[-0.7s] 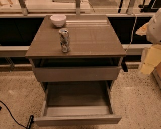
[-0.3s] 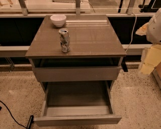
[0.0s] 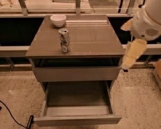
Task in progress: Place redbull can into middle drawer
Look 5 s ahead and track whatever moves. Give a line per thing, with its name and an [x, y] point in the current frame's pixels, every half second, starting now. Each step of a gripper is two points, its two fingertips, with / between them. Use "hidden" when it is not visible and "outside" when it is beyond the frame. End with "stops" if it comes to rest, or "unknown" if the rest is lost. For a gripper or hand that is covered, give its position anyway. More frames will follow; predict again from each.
robot gripper: [124, 68]/[121, 28] [94, 57]/[91, 21] [72, 52]/[73, 21] [68, 50]/[72, 19] [66, 49]/[72, 18] [62, 47]/[69, 18] [58, 47]/[66, 19] [57, 47]/[65, 21] [57, 46]/[64, 24] [56, 40]/[60, 27] [55, 38]/[57, 28]

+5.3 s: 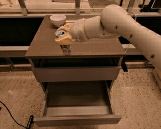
silver Red Bull can: [64, 42] [63, 54] [62, 60] [68, 71] [78, 83] [82, 88] [82, 94] [83, 101] [83, 105] [83, 106] [82, 107]
robot gripper: [56, 40]/[57, 30] [55, 54]/[56, 43] [54, 60]/[55, 49] [62, 70]/[63, 60] [74, 82]/[74, 73] [78, 87]/[79, 79] [78, 93]/[79, 85] [79, 100]/[80, 93] [80, 104]/[80, 96] [79, 105]/[79, 98] [80, 111]/[81, 94]

